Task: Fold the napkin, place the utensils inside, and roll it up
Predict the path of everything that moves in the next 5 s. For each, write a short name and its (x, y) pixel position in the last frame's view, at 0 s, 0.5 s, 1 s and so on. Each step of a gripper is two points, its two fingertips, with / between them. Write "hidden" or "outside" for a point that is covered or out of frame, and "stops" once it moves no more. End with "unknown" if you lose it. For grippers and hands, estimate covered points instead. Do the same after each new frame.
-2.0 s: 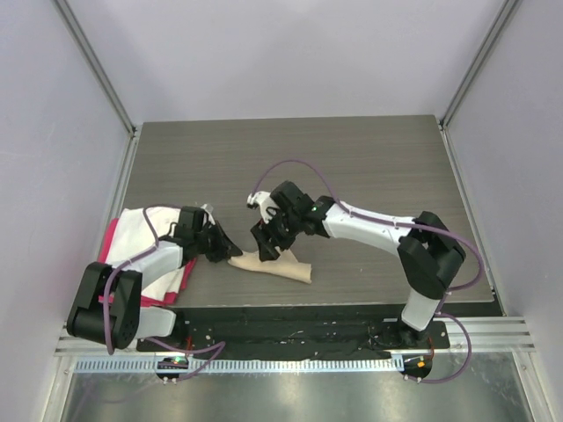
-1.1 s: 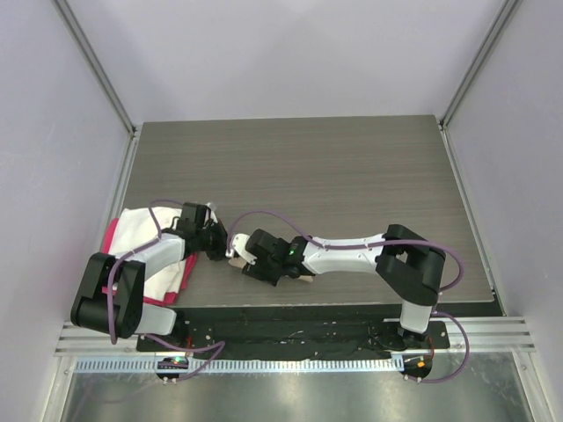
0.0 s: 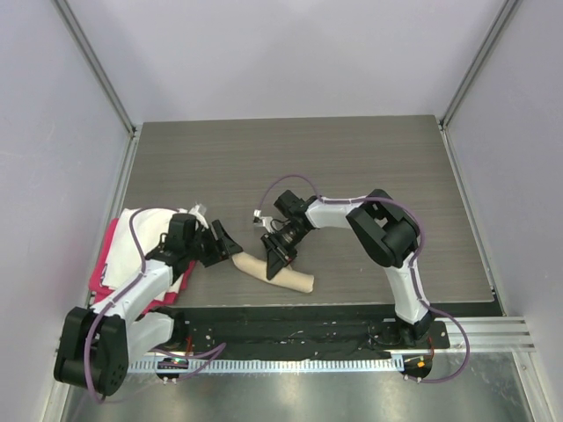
robot's left gripper: (228, 255)/(241, 248) (243, 255)/(244, 255) (244, 253)/(244, 253) (245, 253)/(245, 253) (245, 253)/(245, 253) (231, 249)/(245, 241) (229, 256)/(243, 248) (241, 253)/(245, 250) stops
robot's right gripper: (269, 278)/(271, 277) (270, 275)/(273, 275) (276, 248)/(289, 234) (273, 269)/(283, 247) (273, 273)/(280, 254) (272, 272)/(275, 266) (271, 271)/(273, 270) (270, 272)/(273, 272) (265, 260)/(280, 245) (263, 272)/(276, 246) (269, 271)/(274, 261)

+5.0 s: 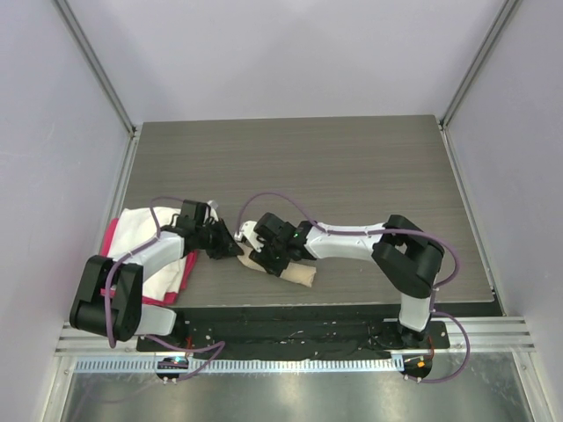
rolled beige napkin: (279, 266) (276, 267) (276, 267) (278, 266) (280, 263) (281, 264) (281, 265) (294, 245) (312, 228) (316, 225) (316, 225)
robot's left gripper: (241, 253)/(243, 252) (230, 244)/(243, 238) (238, 248)/(249, 242) (248, 248)/(249, 248) (248, 248)/(249, 247) (248, 248)/(249, 248) (248, 248)/(249, 247) (227, 225)/(247, 213) (209, 216)/(232, 203) (194, 207)/(218, 194) (161, 191)/(191, 183)
robot's right gripper: (269, 271)/(274, 261) (269, 270)/(272, 267) (268, 270)/(271, 270) (268, 268)/(273, 268) (263, 257)/(278, 236) (265, 273)/(277, 248) (271, 269)/(278, 256) (287, 246)/(293, 240) (307, 223)/(323, 219) (296, 214)/(320, 206) (334, 176)/(363, 173)

